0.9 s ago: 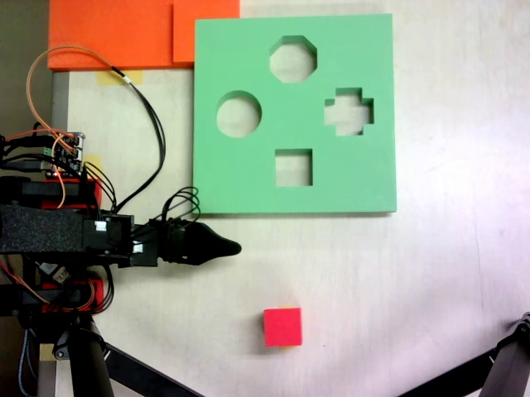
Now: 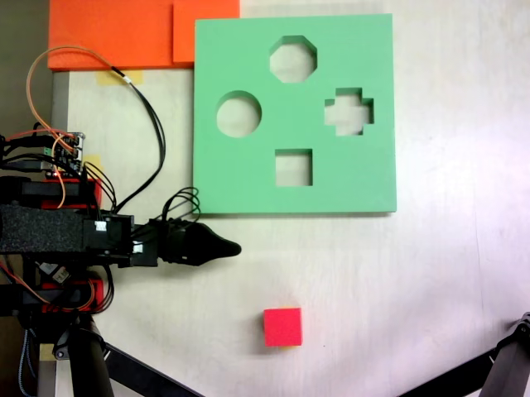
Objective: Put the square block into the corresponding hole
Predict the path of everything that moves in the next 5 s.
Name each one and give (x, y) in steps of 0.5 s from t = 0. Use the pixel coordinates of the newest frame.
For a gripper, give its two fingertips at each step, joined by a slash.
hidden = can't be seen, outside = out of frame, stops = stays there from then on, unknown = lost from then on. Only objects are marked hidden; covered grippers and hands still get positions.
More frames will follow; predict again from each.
red square block: (283, 328) (283, 328) (283, 328) (283, 328) (283, 328) (283, 325) (279, 320) (263, 302) (262, 256) (274, 219) (286, 182)
black robot gripper: (239, 246)/(240, 250) (218, 253)/(221, 280) (196, 260)/(201, 310) (219, 282)/(224, 344) (264, 294)/(268, 354) (282, 301)/(285, 349) (280, 302)/(280, 339) (264, 283)/(262, 322) (258, 235)/(255, 276) (270, 197)/(268, 238) (283, 160)/(282, 199)

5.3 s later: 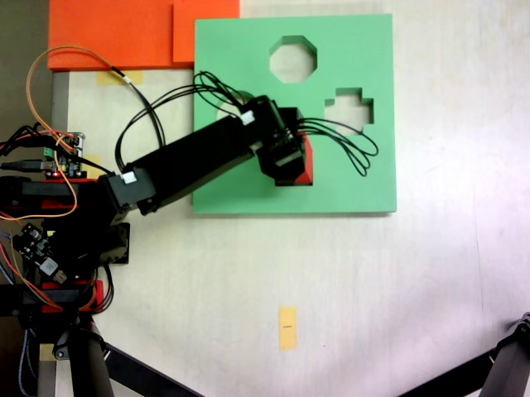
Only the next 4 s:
black robot gripper: (290, 137)/(291, 176) (290, 135)/(291, 174) (291, 136)/(291, 175) (291, 139)/(291, 178) (291, 140)/(291, 178) (287, 138)/(290, 191) (271, 130)/(282, 203) (237, 173)/(257, 222) (237, 229)/(245, 243)

